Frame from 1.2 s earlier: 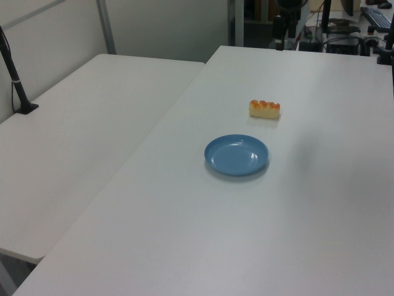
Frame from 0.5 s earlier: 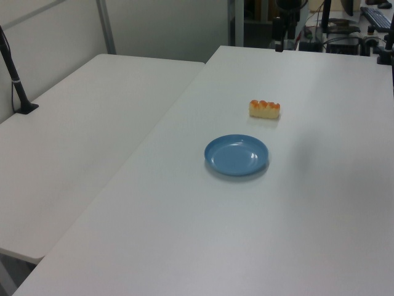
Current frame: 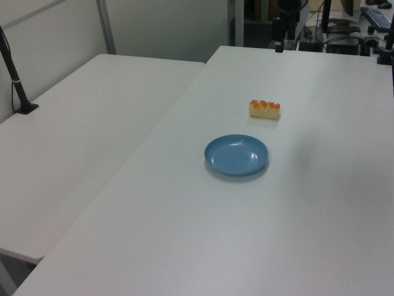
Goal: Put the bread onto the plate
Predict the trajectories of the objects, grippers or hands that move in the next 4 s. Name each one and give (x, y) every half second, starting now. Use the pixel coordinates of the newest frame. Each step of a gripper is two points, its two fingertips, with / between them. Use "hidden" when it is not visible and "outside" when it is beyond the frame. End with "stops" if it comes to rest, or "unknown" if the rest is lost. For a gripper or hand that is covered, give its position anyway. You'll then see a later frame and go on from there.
yellow bread with orange top: (265, 109) (265, 109) (264, 109) (263, 110) (264, 109) (265, 108) (264, 104) (249, 105) (237, 131)
robot gripper: (279, 52)/(291, 39) (270, 65)/(282, 51) (267, 93)/(276, 79) (264, 108)/(271, 96) (265, 107)/(270, 99) (266, 104)/(268, 102) (265, 99)/(266, 97) (251, 99)/(253, 97) (238, 126)/(240, 123)

